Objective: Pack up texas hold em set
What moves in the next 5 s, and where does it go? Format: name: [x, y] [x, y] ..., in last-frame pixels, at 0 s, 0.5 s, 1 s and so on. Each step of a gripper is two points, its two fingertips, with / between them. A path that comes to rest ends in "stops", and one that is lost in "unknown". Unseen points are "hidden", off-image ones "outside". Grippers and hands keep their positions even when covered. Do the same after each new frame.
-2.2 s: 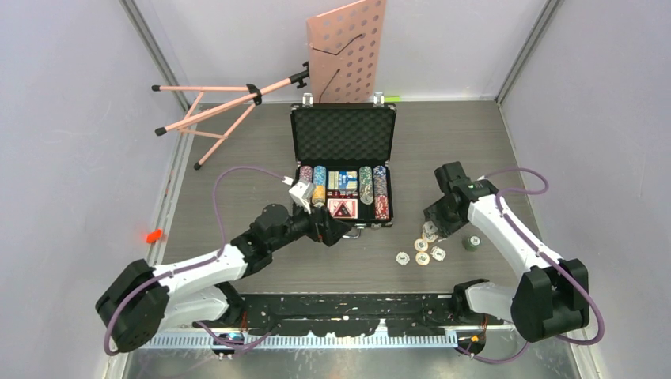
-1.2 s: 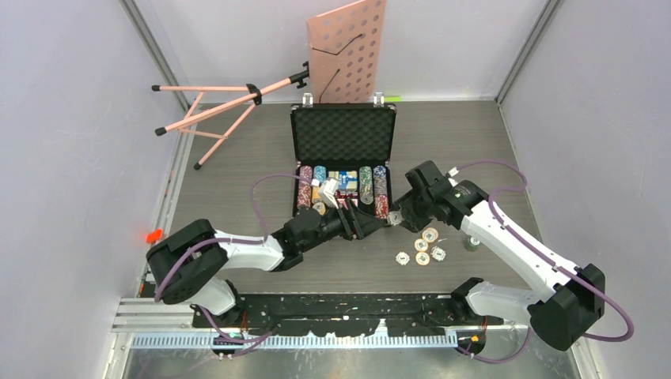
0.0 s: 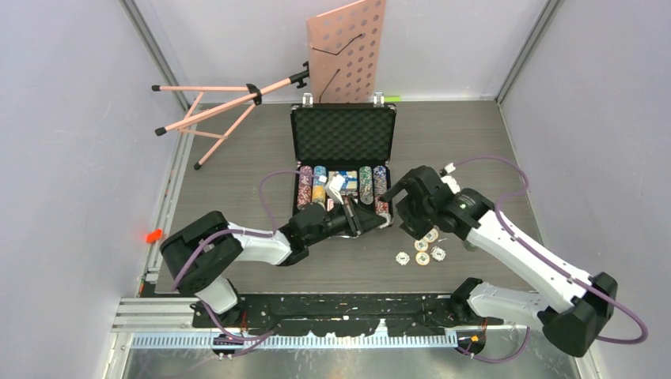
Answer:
grey and white poker chip: [385, 220] [357, 214] [347, 217] hidden hidden hidden hidden [366, 203] [366, 201] hidden hidden
robot's left gripper: [383, 217]/[384, 217] [353, 217]/[354, 217] [350, 211]/[352, 212] [364, 208]/[365, 209] [364, 204]/[365, 206] [365, 199]/[368, 205] [363, 196]/[366, 203] [361, 185]/[368, 197] [357, 186]/[364, 195] [368, 204]/[369, 205] [366, 203]/[367, 203]
robot's right gripper: [382, 198]/[402, 224] [386, 201]/[410, 208] [400, 203]/[425, 203] [443, 201]/[470, 204] [445, 202]/[472, 204] [445, 202]/[473, 205] [445, 203]/[472, 206] [444, 204]/[472, 207] [428, 209]/[457, 216] [433, 218]/[460, 229] [440, 215]/[466, 228]

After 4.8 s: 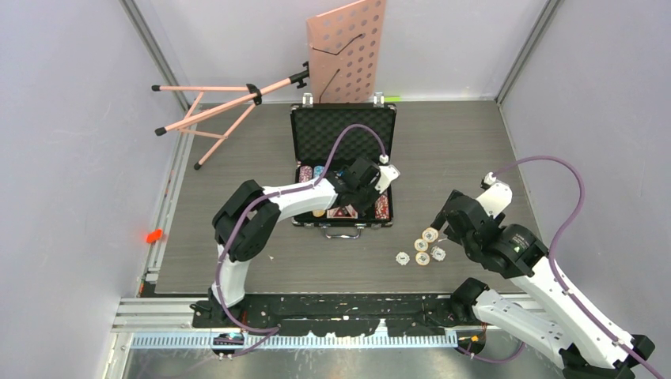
yellow and white poker chip: [430, 235] [430, 235] [430, 235] [430, 235] [430, 235] [430, 235] [428, 233] [430, 233] [423, 230] [418, 224] [406, 230]
robot's left gripper: [368, 205]/[369, 206] [365, 201]/[365, 201] [362, 198]/[362, 199] [334, 211]/[338, 215] [303, 216]/[324, 232] [291, 216]/[317, 232] [289, 216]/[316, 232] [291, 215]/[317, 231] [327, 228]/[347, 239] [379, 228]/[395, 236] [400, 217]/[413, 221]
robot's right gripper: [439, 216]/[465, 229] [440, 216]/[466, 229] [425, 225]/[452, 237] [428, 226]/[449, 241] [422, 225]/[442, 239] [422, 225]/[441, 239] [426, 227]/[437, 236] [428, 228]/[439, 236] [423, 223]/[432, 232] [417, 215]/[426, 225] [416, 214]/[421, 221]

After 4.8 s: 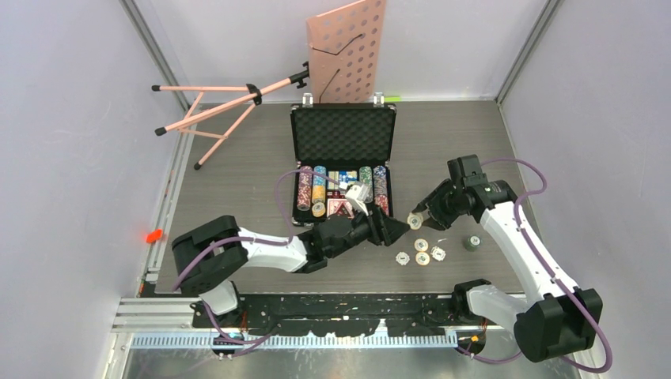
yellow and white poker chip: [415, 220] [392, 246] [387, 251] stops
yellow and white poker chip: hidden hidden [441, 225] [441, 225] [439, 226] [429, 232] [421, 243] stops
robot's left gripper: [397, 220]/[409, 224] [399, 216]/[412, 220] [367, 224]/[389, 234] [330, 224]/[353, 241] [313, 221]/[334, 240] stops
robot's right gripper: [415, 212]/[423, 222] [417, 212]/[426, 224] [432, 212]/[451, 229] [434, 216]/[452, 230] [436, 218]/[446, 226] [430, 222]/[440, 230] [418, 236]/[428, 243] [416, 238]/[433, 250] [416, 240]/[432, 250] [416, 241]/[429, 246] [416, 239]/[428, 244]

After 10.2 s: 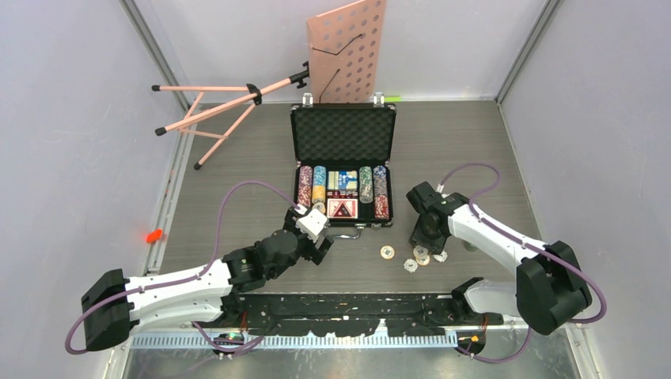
yellow and white poker chip: [420, 252] [423, 258] [422, 257] [418, 255] [413, 248] [407, 240] [414, 250] [413, 251] [411, 251] [406, 252] [397, 240]
yellow and white poker chip: [423, 259] [423, 259] [422, 258] [418, 256] [415, 254] [413, 252] [413, 252] [413, 252] [411, 252] [406, 253] [406, 253]
robot's left gripper: [309, 219]/[331, 238] [309, 218]/[331, 237] [309, 218]/[331, 237] [309, 218]/[331, 237] [309, 218]/[331, 237] [313, 221]/[336, 243] [314, 222]/[337, 244] [315, 223]/[337, 245] [315, 223]/[338, 246] [315, 224]/[338, 246] [333, 238]/[356, 253]
robot's right gripper: [417, 247]/[429, 252] [418, 252]/[435, 261] [415, 252]/[434, 262] [412, 251]/[426, 259] [410, 250]/[423, 257] [403, 235]/[414, 243] [410, 248]/[422, 254] [405, 246]/[423, 255] [406, 247]/[419, 254] [402, 249]/[415, 255] [393, 236]/[405, 243]

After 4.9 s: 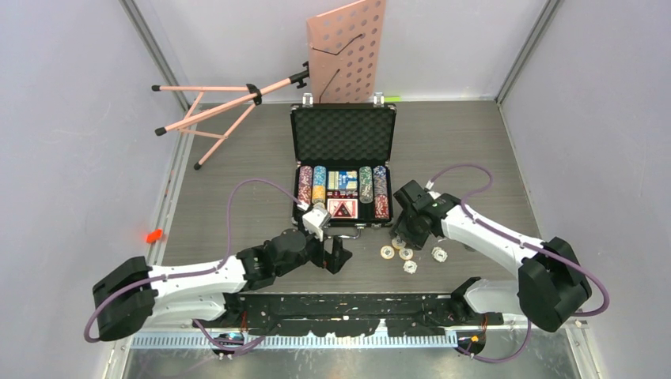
yellow and white poker chip: [397, 242] [393, 229] [393, 223] [390, 221] hidden hidden hidden hidden hidden hidden hidden
robot's left gripper: [328, 235]/[351, 252] [364, 231]/[380, 237] [379, 220]/[390, 223] [387, 218]/[388, 218] [352, 207]/[352, 207] [319, 215]/[320, 216] [313, 206]/[314, 207] [317, 202]/[318, 203] [321, 202]/[322, 205] [316, 194]/[319, 202] [313, 188]/[324, 209]
robot's right gripper: [394, 238]/[406, 245] [389, 224]/[400, 233] [386, 217]/[395, 227] [385, 215]/[394, 225] [403, 200]/[424, 218] [414, 205]/[437, 220] [414, 209]/[437, 224] [412, 210]/[435, 225] [410, 211]/[434, 226] stops

